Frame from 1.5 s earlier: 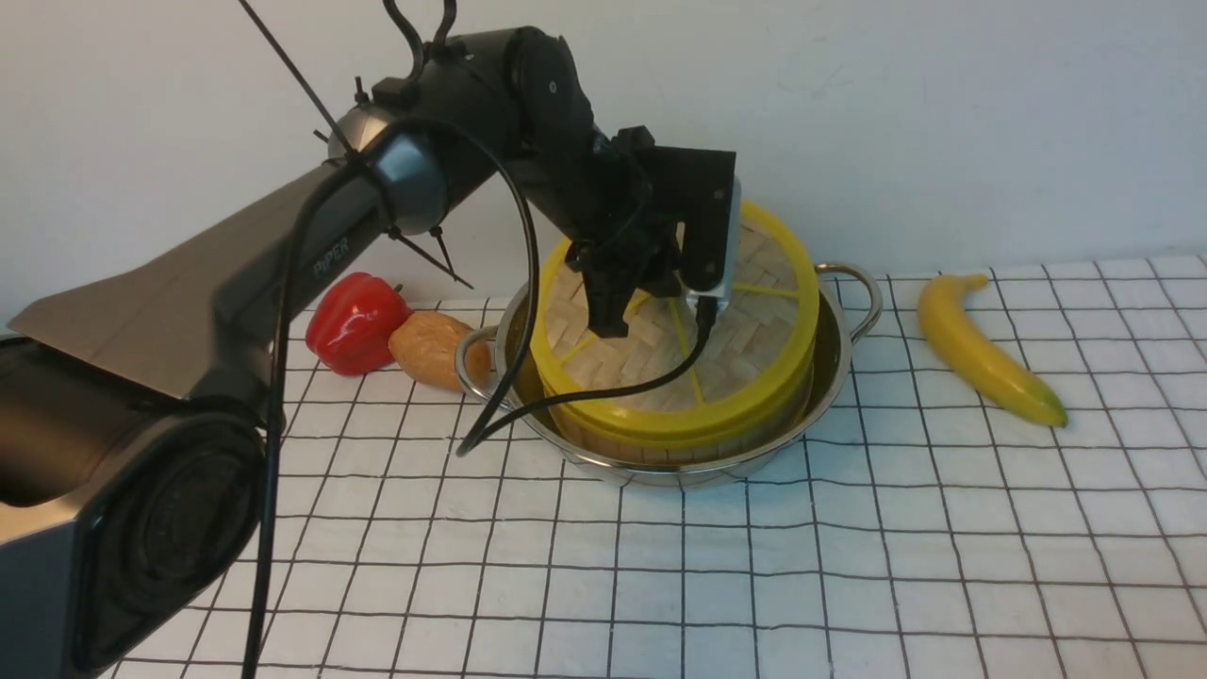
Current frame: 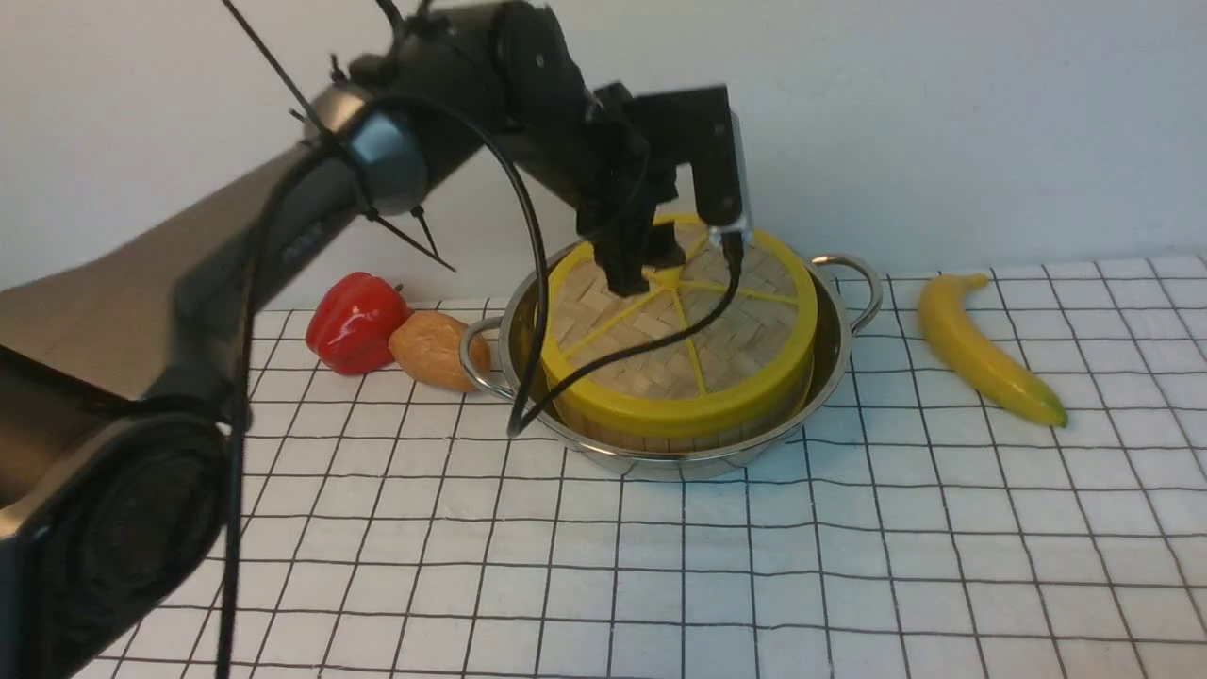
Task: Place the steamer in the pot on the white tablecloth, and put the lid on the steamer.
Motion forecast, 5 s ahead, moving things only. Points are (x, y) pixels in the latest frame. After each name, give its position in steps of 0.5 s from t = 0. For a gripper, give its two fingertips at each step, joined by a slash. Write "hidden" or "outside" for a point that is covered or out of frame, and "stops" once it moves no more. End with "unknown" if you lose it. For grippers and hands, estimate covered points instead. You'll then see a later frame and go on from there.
robot's left gripper: (671, 204)/(677, 260) outside/(667, 12) outside/(643, 18) outside/(298, 20) outside/(53, 451) outside outside outside stops

